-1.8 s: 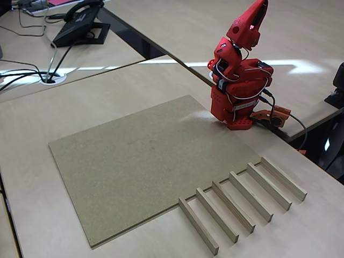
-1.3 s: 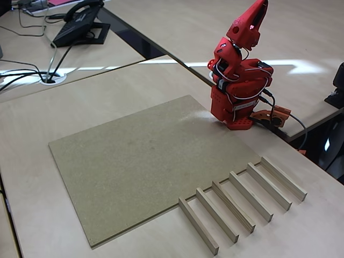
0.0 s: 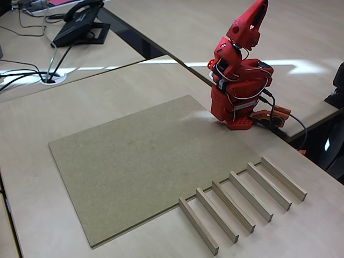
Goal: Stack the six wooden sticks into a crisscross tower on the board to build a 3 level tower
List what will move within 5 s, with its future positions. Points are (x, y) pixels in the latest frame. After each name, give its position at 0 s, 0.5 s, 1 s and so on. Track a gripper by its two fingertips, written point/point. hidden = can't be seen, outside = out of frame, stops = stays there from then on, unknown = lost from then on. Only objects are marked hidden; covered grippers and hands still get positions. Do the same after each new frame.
gripper: outside outside outside outside outside outside (333, 163)/(328, 166) (307, 168)/(299, 171) (291, 168)/(282, 172) (286, 170)/(279, 173) (287, 173)/(280, 176)

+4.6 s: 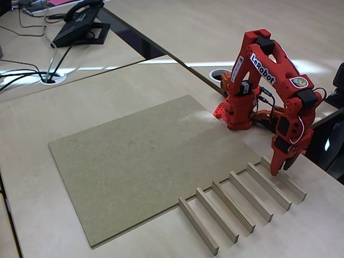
wooden stick: (284, 178) (285, 179) (287, 176) (267, 164) (194, 158) (148, 161) (140, 159) stops
gripper: (286, 170)/(278, 173) (286, 175)/(281, 177) (286, 179)/(285, 179) (283, 156)/(283, 156) (190, 156)/(189, 156) (143, 159)/(142, 159) (142, 156)/(141, 157) (144, 157)/(139, 159) (147, 157)/(137, 160) (151, 151)/(139, 154) (212, 165)/(208, 167)

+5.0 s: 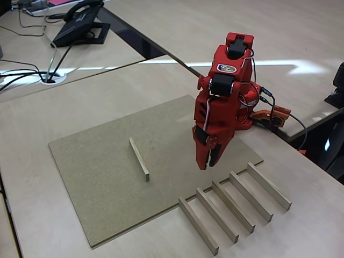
wooden stick: (269, 186) (269, 186) (269, 186) (269, 186) (269, 186) (264, 176) (256, 161) (216, 147) (185, 140) (179, 142) (174, 145)
gripper: (212, 165)/(208, 167) (253, 174)/(253, 174) (272, 175)/(265, 178) (281, 181)/(271, 186) (277, 184)/(268, 188) (273, 187)/(272, 187) (265, 166)/(264, 166) (209, 146)/(208, 146) (185, 141)/(185, 141) (178, 146)/(177, 146) (178, 146)/(171, 149)

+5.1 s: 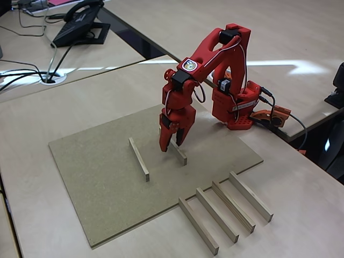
wooden stick: (251, 196) (251, 196) (251, 196) (251, 196) (251, 196) (252, 195) (253, 193) (236, 175) (190, 142) (164, 134) (152, 133)
gripper: (179, 146)/(169, 150) (193, 138)/(180, 143) (236, 155)/(223, 159) (254, 177)/(242, 184) (259, 191)/(247, 196) (256, 194)/(246, 199) (253, 195)/(253, 195) (240, 174)/(239, 174) (190, 142)/(190, 141) (165, 134)/(165, 134) (155, 137)/(154, 136)

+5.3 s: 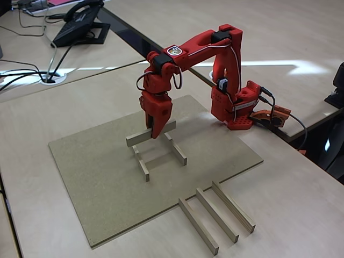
gripper: (154, 137)/(154, 137) (154, 141)/(154, 140) (152, 140)/(150, 138) (151, 143)/(145, 137) (148, 139)/(136, 130) (179, 145)/(169, 142) (228, 185)/(218, 187) (251, 193)/(239, 198) (244, 198)/(232, 203) (241, 203)/(231, 207) (238, 205)/(236, 205)

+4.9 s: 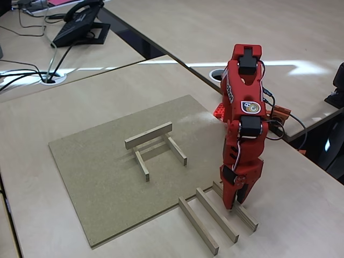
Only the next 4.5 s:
wooden stick: (235, 206) (234, 202) (212, 174) (172, 154) (157, 150) (158, 151) (161, 154) (162, 158) stops
gripper: (238, 205)/(234, 207) (235, 202)/(234, 202) (215, 173)/(214, 173) (174, 157)/(173, 156) (158, 154)/(158, 154) (162, 153)/(162, 152) (165, 157)/(164, 156) (165, 162)/(164, 161) (163, 166)/(159, 161) (161, 170)/(152, 162)

